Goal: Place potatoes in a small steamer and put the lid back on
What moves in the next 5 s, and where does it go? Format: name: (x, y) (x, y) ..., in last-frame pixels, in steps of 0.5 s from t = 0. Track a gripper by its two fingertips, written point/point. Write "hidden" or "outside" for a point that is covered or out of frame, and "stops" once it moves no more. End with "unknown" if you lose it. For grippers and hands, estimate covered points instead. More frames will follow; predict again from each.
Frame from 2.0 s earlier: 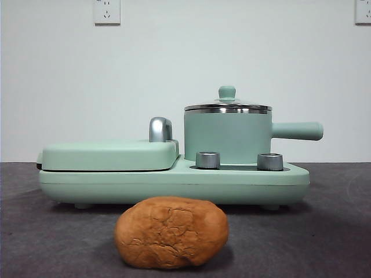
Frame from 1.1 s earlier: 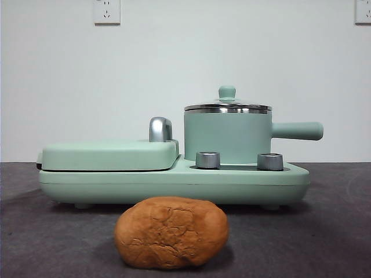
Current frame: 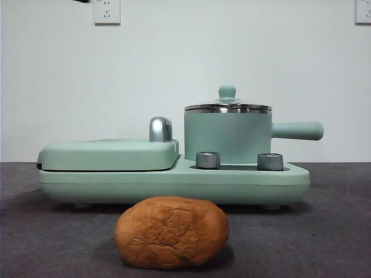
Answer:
glass lid with green knob: (228, 103) (228, 103) (228, 103) (228, 103) (228, 103) (228, 103) (228, 103) (228, 103) (228, 103) (227, 98) (215, 78)
left gripper: (88, 2)/(90, 0) (139, 19)/(142, 15) (140, 21)/(159, 11) (163, 13)/(180, 7) (189, 43)/(207, 37) (210, 74)/(229, 69) (221, 91)/(238, 87) (221, 96)/(237, 92) (225, 96)/(237, 92) (224, 90)/(236, 86) (213, 65)/(226, 62)
right gripper: outside (291, 11)/(293, 14) (285, 17)/(297, 20) stops

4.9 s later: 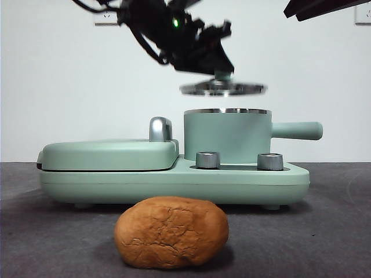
glass lid with green knob: (223, 86) (196, 57) (159, 33) (97, 42) (46, 25) (41, 24) (38, 28) stops
brown potato: (172, 233) (172, 233) (172, 233) (172, 233) (172, 233) (172, 233) (172, 233) (180, 232) (214, 111) (235, 42) (231, 76)
left gripper: (220, 74)/(233, 71) (196, 44)/(208, 40) (162, 17)/(174, 13) (102, 24)/(117, 21) (49, 3)/(65, 0) (43, 2)/(60, 0) (41, 6)/(59, 3) stops
right gripper: (286, 15)/(299, 20) (287, 18)/(300, 23) (273, 16)/(289, 24) (230, 24)/(243, 36) (188, 109)/(203, 116) (174, 202)/(189, 189) (172, 224)/(187, 209) (182, 229)/(199, 217) (212, 103)/(238, 95) (230, 34)/(257, 31) (225, 70)/(247, 68)

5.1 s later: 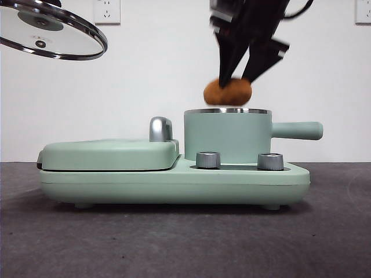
glass lid with green knob: (37, 29) (37, 29) (37, 29) (44, 29) (81, 32) (146, 43) (192, 63) (216, 79) (222, 94) (224, 100) (226, 100)
left gripper: (41, 8)/(59, 4) (41, 8)/(59, 4) (41, 8)/(59, 4) (48, 8)/(66, 4) (85, 13)/(101, 9) (146, 26)/(159, 22) (189, 51)/(202, 46) (212, 70)/(225, 64) (219, 85)/(231, 79) (222, 93)/(234, 87) (222, 93)/(234, 88)
right gripper: (223, 86)/(243, 84) (220, 118)/(238, 119) (219, 93)/(245, 97) (260, 53)/(289, 63) (298, 55)/(329, 67) (316, 30)/(348, 45) (326, 33)/(357, 48) (328, 35)/(360, 49) (329, 37)/(362, 51) (334, 42)/(367, 55) (335, 44)/(368, 56)

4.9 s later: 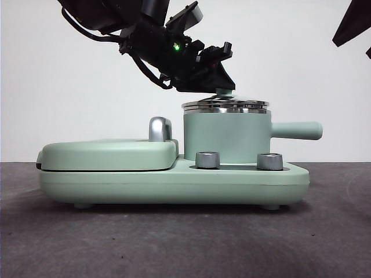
left gripper: (222, 93)/(234, 87) (224, 95)/(237, 90) (225, 96)/(237, 91) (225, 96)/(237, 92) (213, 92)/(232, 86) (170, 69)/(192, 56) (109, 56)/(133, 39) (60, 40)/(81, 23) (40, 23)/(50, 17) (32, 16)/(37, 13) outside
right gripper: (335, 44)/(368, 56) (336, 44)/(369, 56) (336, 45)/(369, 57) (338, 48)/(370, 58) (339, 49)/(370, 60) (339, 49)/(370, 60) (339, 49)/(370, 60) (342, 50)/(368, 59) (349, 53)/(362, 58) (352, 54)/(359, 57) (352, 53)/(359, 56)

